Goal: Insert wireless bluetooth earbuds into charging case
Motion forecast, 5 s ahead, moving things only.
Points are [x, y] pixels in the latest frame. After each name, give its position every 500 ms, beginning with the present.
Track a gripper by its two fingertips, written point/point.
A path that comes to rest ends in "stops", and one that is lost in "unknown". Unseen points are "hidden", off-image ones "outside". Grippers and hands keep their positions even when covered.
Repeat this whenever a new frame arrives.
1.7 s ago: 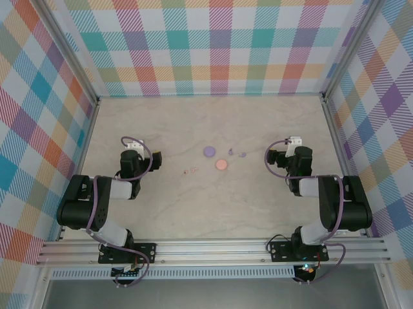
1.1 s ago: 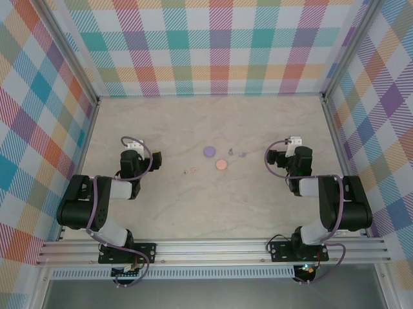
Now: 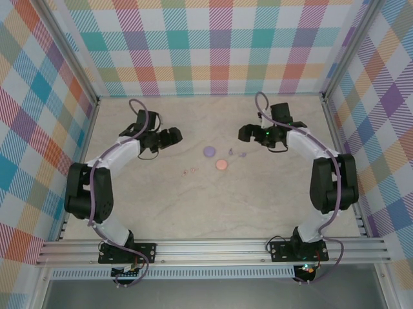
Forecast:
robot's left gripper: [163, 143]/[178, 139] [192, 143]/[200, 140] [204, 142]/[209, 140] [204, 149]/[208, 148] [202, 153]/[206, 151] [206, 144]/[211, 142] [206, 150]/[211, 148] [203, 155]/[207, 154] [199, 156]/[204, 153] [202, 156]/[208, 153] [205, 157]/[210, 153]
robot's right gripper: [242, 136]/[260, 140] [224, 144]/[228, 145] [217, 149]/[219, 149] [215, 149]/[217, 149] [214, 147]/[216, 147] [217, 147]/[219, 148] [217, 151]/[219, 152] [215, 150]/[217, 151] stops

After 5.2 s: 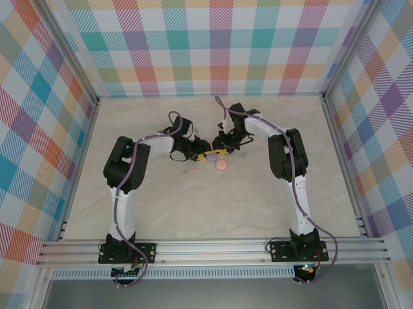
purple charging case: [212, 156] [212, 158] [212, 158] [211, 158] [211, 158] [211, 158] [212, 157] [212, 156] [208, 146] [207, 134] [209, 124]
robot's left gripper: [206, 155]/[211, 152] [205, 154]/[211, 151] [201, 157]/[208, 153] [206, 158]/[213, 154] [203, 160]/[210, 156] [206, 163]/[213, 159] [206, 162]/[212, 159] [208, 158]/[213, 155] [206, 155]/[209, 153] [205, 130]/[207, 129] [209, 123]/[211, 123]
robot's right gripper: [215, 151]/[218, 152] [216, 154]/[220, 155] [217, 154]/[220, 156] [216, 154]/[219, 155] [216, 155]/[219, 156] [216, 155]/[218, 156] [216, 156]/[218, 157] [217, 155]/[220, 156] [217, 151]/[222, 153] [225, 130]/[230, 133] [222, 123]/[225, 124]

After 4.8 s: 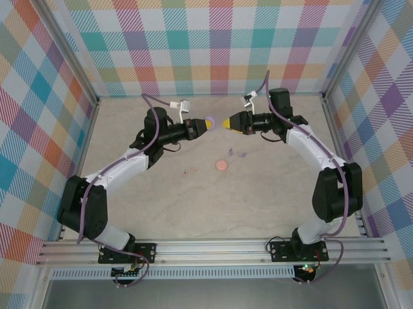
purple charging case: [209, 124] [210, 124] [211, 125] [212, 126] [211, 127] [211, 126] [212, 126] [212, 127] [212, 127] [214, 128] [217, 130]
robot's left gripper: [207, 122]/[209, 122] [211, 125]/[213, 126] [212, 125]/[214, 125] [212, 125]/[214, 126] [210, 126]/[213, 127] [210, 126]/[213, 127] [211, 126]/[214, 127] [211, 127]/[214, 129] [212, 129]/[214, 130] [215, 131]/[216, 133] [216, 128]/[218, 132]
robot's right gripper: [224, 124]/[228, 125] [218, 124]/[220, 124] [216, 127]/[218, 127] [216, 127]/[216, 127] [215, 128]/[216, 127] [216, 127]/[217, 127] [216, 127]/[217, 127] [217, 128]/[217, 128] [217, 129]/[218, 129] [220, 126]/[225, 125] [221, 130]/[228, 127]

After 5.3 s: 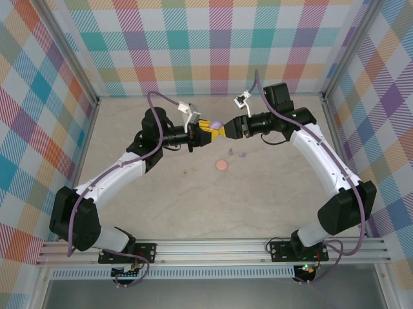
purple charging case: [216, 128] [216, 128] [216, 130] [216, 131] [211, 131] [208, 133] stops
robot's left gripper: [216, 127]/[218, 131] [216, 128]/[217, 132] [217, 132]/[218, 136] [215, 132]/[216, 136] [211, 132]/[212, 136] [208, 134]/[210, 138] stops
robot's right gripper: [221, 130]/[229, 128] [223, 127]/[231, 125] [224, 125]/[233, 122] [246, 115]/[257, 115] [250, 139]/[259, 142] [248, 149]/[254, 153] [244, 153]/[250, 157] [241, 148]/[247, 151] [236, 148]/[243, 150] stops

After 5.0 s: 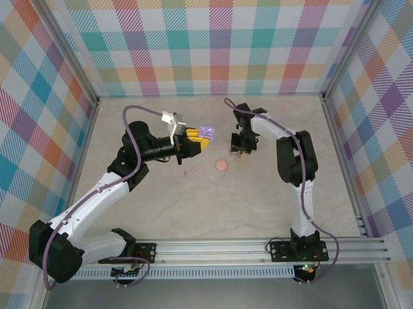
purple charging case: [206, 134] [206, 134] [206, 134] [206, 134] [206, 135] [206, 137] [208, 139] [213, 140] [216, 140] [217, 139] [216, 137]
purple earbud: [239, 155] [238, 156] [238, 156] [239, 157] [240, 155] [241, 147] [241, 140] hidden hidden hidden hidden
robot's left gripper: [206, 135]/[207, 139] [206, 135]/[207, 139] [205, 135]/[207, 139] [205, 135]/[207, 139] [203, 135]/[205, 138] [205, 139]/[208, 141] [208, 141]/[210, 142] [213, 142]/[215, 144] [216, 142]/[218, 145] [217, 139]/[218, 142] [216, 137]/[218, 140]
robot's right gripper: [237, 151]/[243, 152] [236, 152]/[242, 153] [237, 153]/[242, 153] [238, 153]/[243, 153] [244, 154]/[248, 154] [245, 147]/[249, 147] [240, 132]/[244, 133] [231, 124]/[235, 124] [224, 126]/[228, 125] [222, 122]/[226, 121] [221, 120]/[225, 119]

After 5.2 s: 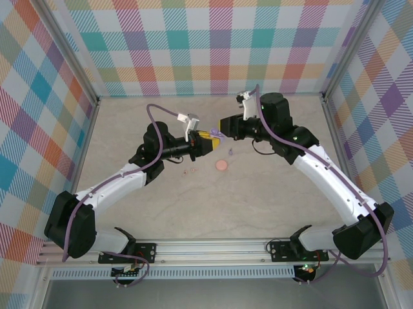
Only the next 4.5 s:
robot's right gripper: [221, 120]/[225, 119] [219, 122]/[223, 121] [218, 122]/[222, 121] [218, 123]/[222, 122] [217, 124]/[221, 123] [217, 126]/[222, 125] [217, 127]/[226, 125] [218, 128]/[228, 125] [216, 125]/[226, 122] [216, 128]/[226, 126]

